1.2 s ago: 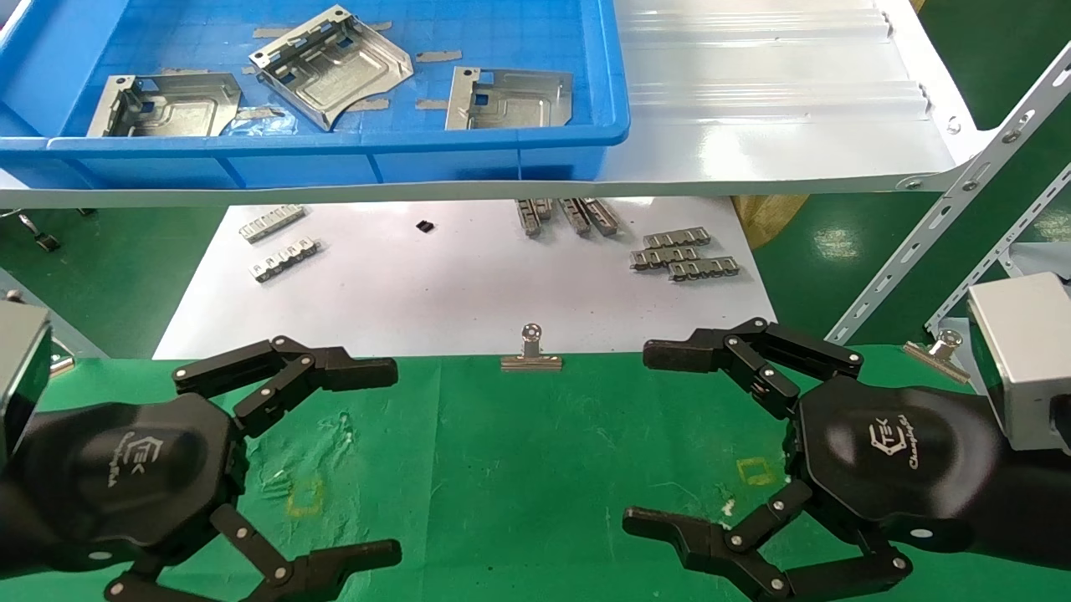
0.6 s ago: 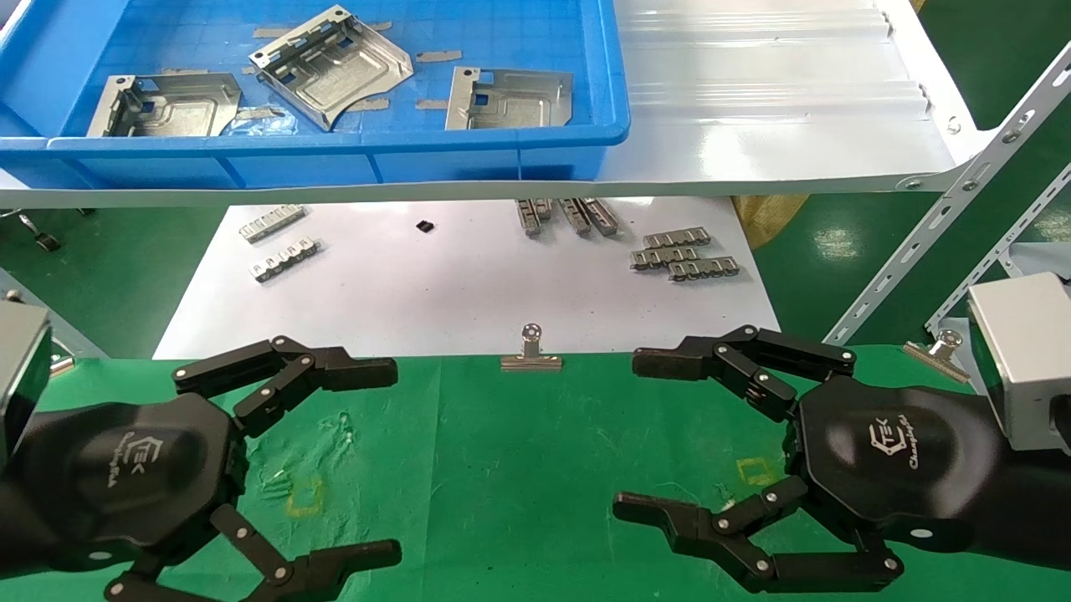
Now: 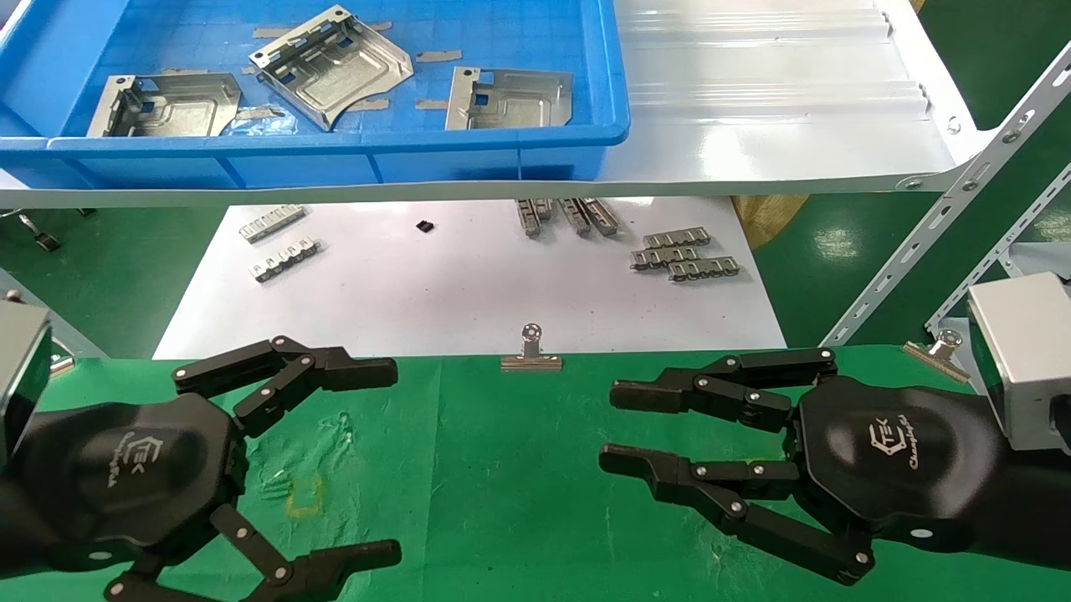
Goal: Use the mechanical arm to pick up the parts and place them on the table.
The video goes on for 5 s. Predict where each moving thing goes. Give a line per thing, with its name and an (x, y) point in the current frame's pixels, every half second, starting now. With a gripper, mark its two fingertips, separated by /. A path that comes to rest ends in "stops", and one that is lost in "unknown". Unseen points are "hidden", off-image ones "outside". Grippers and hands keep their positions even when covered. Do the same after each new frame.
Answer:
stamped metal bracket: (331, 67) (331, 67) (331, 67) (332, 66) (334, 64) (336, 61) (363, 83) (397, 111) (370, 253) (303, 470) (308, 478)
robot's left gripper: (401, 518)/(395, 373) (387, 273)/(351, 180) (372, 11)/outside (355, 42)/outside (335, 48)/(286, 12) (321, 34)/(296, 16) outside outside (389, 200)/(386, 185) (330, 398)/(329, 386) (319, 426)/(319, 415)
robot's right gripper: (671, 456)/(673, 396) (666, 432)/(667, 416) (666, 427)/(666, 420) (666, 427)/(666, 420) (667, 440)/(668, 408) (677, 471)/(680, 384) (690, 493)/(692, 371) stops

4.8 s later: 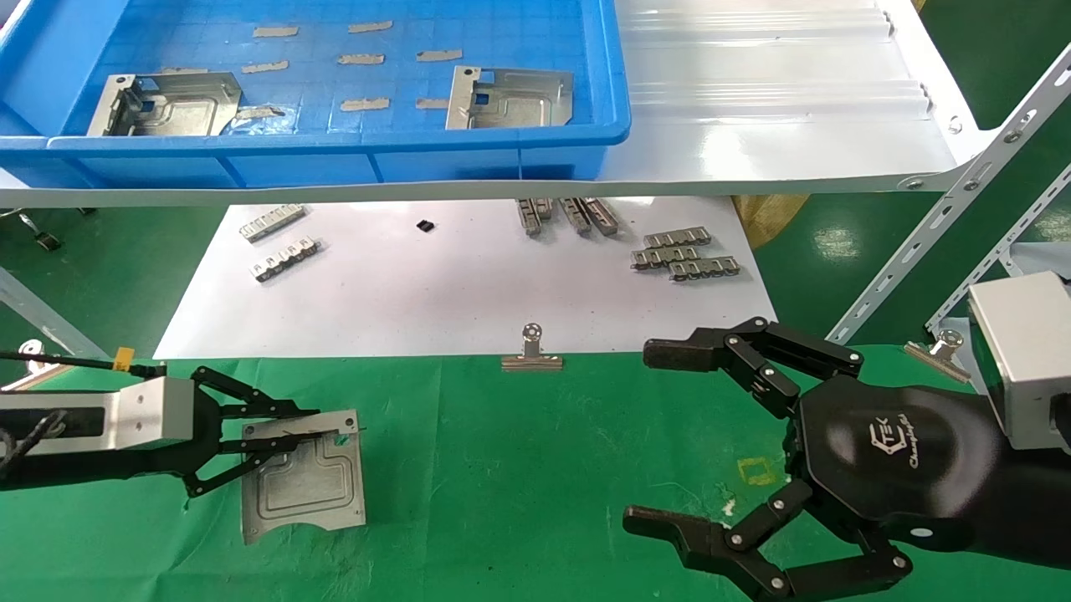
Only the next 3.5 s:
robot's left gripper: (320, 419)/(320, 407) (319, 430)/(319, 415) (317, 397)/(313, 363) (315, 387)/(300, 327) (338, 386)/(317, 310) (361, 387)/(340, 303) (381, 417)/(363, 315) (400, 503)/(392, 364)

